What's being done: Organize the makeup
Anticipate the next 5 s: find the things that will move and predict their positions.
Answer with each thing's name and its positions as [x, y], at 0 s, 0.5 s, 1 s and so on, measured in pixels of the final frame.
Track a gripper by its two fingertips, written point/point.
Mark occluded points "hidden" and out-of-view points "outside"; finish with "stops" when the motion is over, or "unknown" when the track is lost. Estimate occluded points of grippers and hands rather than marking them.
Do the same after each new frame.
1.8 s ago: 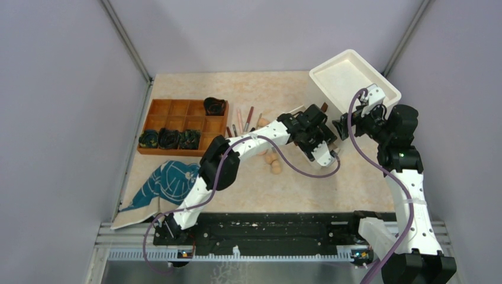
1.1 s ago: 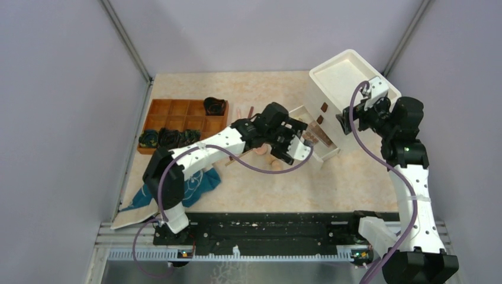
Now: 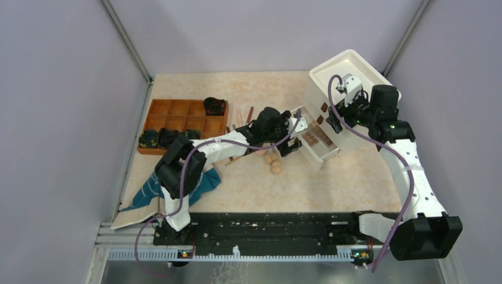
white bottom drawer: [316, 133] [321, 130] [326, 127] [330, 125] [333, 123] [334, 122] [334, 122] [334, 122] hidden hidden hidden
white middle drawer: [336, 114] [336, 114] [336, 114] [336, 113] [336, 113] [336, 113] [336, 113] [332, 116] [322, 123] [318, 126] [317, 126]
brown eyeshadow palette: [317, 137] [322, 134] [326, 132] hidden hidden hidden hidden hidden hidden hidden hidden
robot's left gripper: [291, 129]/[298, 149] [292, 134]/[299, 152] [308, 126]/[316, 143] [312, 123]/[320, 137] [314, 124]/[319, 136] [319, 119]/[324, 129] [323, 120]/[324, 123] [322, 122]/[322, 122] [305, 133]/[305, 133] [286, 132]/[292, 151] [257, 129]/[265, 150]

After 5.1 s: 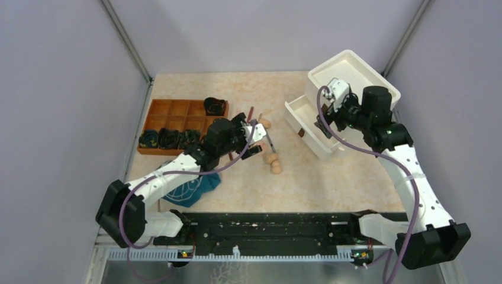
beige makeup sponge: [276, 167] [276, 167] hidden [278, 169] hidden hidden hidden hidden hidden hidden [328, 128]
robot's left gripper: [246, 124]/[257, 144] [203, 109]/[223, 124] [195, 101]/[217, 112] [191, 106]/[214, 115] stops
robot's right gripper: [315, 123]/[332, 104] [278, 170]/[283, 149] [276, 175]/[280, 160] [278, 171]/[279, 166] [279, 172]/[279, 171] [295, 131]/[296, 130] [311, 112]/[312, 110] [307, 110]/[307, 109] [302, 112]/[310, 98] [275, 140]/[282, 118] [272, 167]/[273, 147]

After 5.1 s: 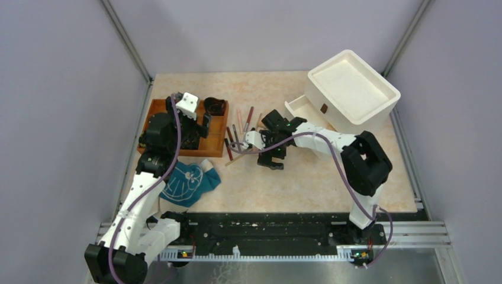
robot's right gripper: [272, 169]/[273, 149] [271, 165]/[271, 160] [274, 152]/[274, 150] [296, 112]/[296, 111] [306, 109]/[307, 108] [307, 120]/[314, 109] [293, 119]/[302, 102] [262, 144]/[268, 129] [259, 151]/[264, 140] [261, 152]/[263, 147] [265, 150]/[265, 150]

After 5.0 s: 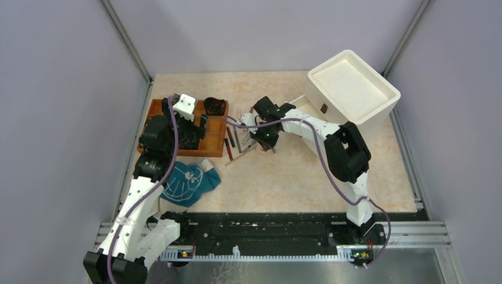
round pink powder puff: [264, 147] [284, 117] hidden hidden [315, 128] hidden hidden hidden hidden [315, 128] [315, 128]
peach teardrop makeup sponge: hidden [264, 123] [264, 123] [264, 123] [264, 123] hidden hidden hidden [265, 119] [275, 104] [304, 106]
robot's right gripper: [265, 149]/[265, 148] [282, 118]/[283, 117] [309, 115]/[310, 113] [309, 120]/[317, 110] [283, 118]/[292, 103] [258, 125]/[265, 110] [261, 132]/[267, 119] [263, 128]/[266, 121] [265, 122]/[266, 121] [276, 100]/[276, 98] [307, 108]/[309, 106]

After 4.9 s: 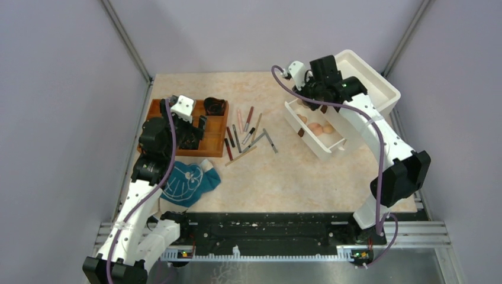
white middle drawer: [317, 126] [317, 126] [317, 126] [317, 126] [318, 126] [321, 123] [327, 119] [333, 116] stops
robot's left gripper: [181, 106]/[206, 117] [181, 106]/[206, 117] [181, 106]/[206, 117] [181, 106]/[205, 116] [181, 106]/[205, 116] [181, 106]/[205, 116] [181, 106]/[205, 116] [181, 106]/[205, 116] [181, 106]/[205, 116] [182, 106]/[206, 117] [210, 112]/[227, 128]
robot's right gripper: [304, 103]/[306, 101] [305, 117]/[315, 105] [290, 126]/[300, 109] [276, 152]/[282, 134] [286, 149]/[292, 133] [293, 144]/[300, 128] [302, 143]/[309, 126] [309, 141]/[317, 124] [315, 140]/[322, 123] [311, 143]/[317, 125] [320, 122]/[335, 102]

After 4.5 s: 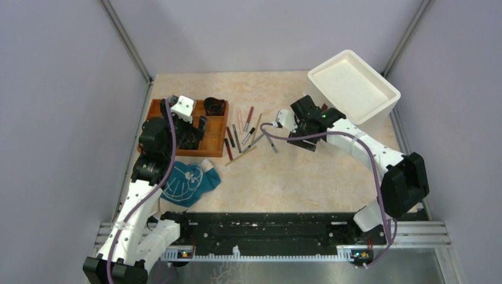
white top drawer: [340, 101] [340, 101] [340, 101] [340, 101] [341, 101] [342, 100] [343, 99] [336, 104] [329, 109] [322, 113] [321, 114]
robot's left gripper: [182, 106]/[207, 117] [210, 112]/[228, 128] [256, 101]/[268, 119] [306, 98]/[315, 116] [318, 103]/[327, 117] [323, 105]/[329, 112] [328, 110]/[328, 110] [320, 112]/[320, 112] [308, 120]/[308, 120] [301, 127]/[302, 129] [286, 122]/[295, 144]
robot's right gripper: [311, 143]/[317, 125] [320, 122]/[336, 102] [334, 113]/[350, 99] [333, 113]/[346, 104] [338, 112]/[347, 106] [338, 110]/[346, 105] [339, 110]/[346, 105] [340, 110]/[346, 106] [340, 110]/[344, 107] [340, 113]/[343, 109] [332, 117]/[349, 99]

